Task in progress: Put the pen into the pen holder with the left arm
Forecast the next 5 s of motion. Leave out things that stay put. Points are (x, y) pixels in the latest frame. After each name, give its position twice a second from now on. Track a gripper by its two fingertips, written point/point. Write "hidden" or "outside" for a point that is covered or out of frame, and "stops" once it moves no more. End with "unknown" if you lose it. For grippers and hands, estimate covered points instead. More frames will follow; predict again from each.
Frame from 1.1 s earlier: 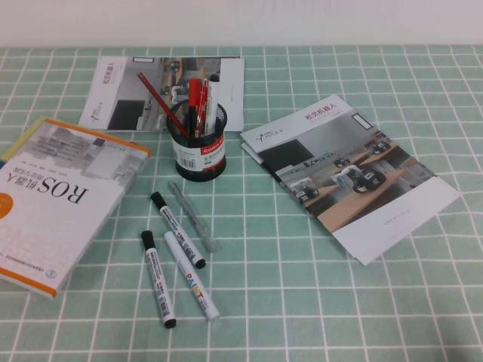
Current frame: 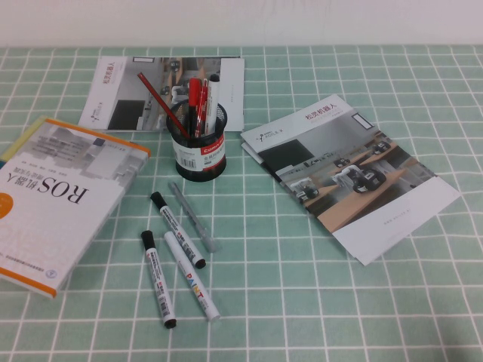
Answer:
white marker with black cap: (158, 279) (158, 279) (158, 279) (158, 279) (158, 279) (158, 279) (157, 249) (155, 200) (155, 141) (165, 71) (175, 101)
robot's left gripper: outside outside (99, 258)/(99, 258) (195, 261)/(195, 261) (150, 264)/(178, 266) (136, 272)/(159, 270) (142, 279)/(163, 277) (142, 273)/(151, 273) (148, 125)/(157, 126) (174, 65)/(182, 66) (174, 98)/(181, 99)

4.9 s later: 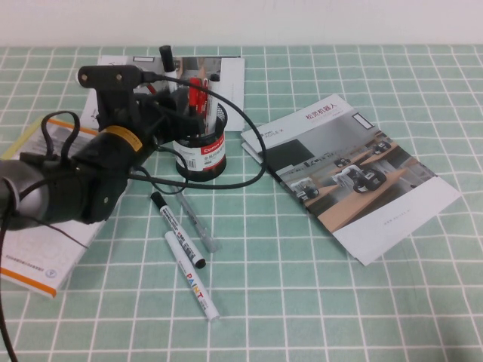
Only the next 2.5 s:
white marker with black cap: (175, 99) (176, 115) (178, 131) stops
robot's left gripper: (175, 96)/(182, 96) (157, 97)/(188, 97) (104, 64)/(107, 64) (19, 234)/(19, 234) outside outside

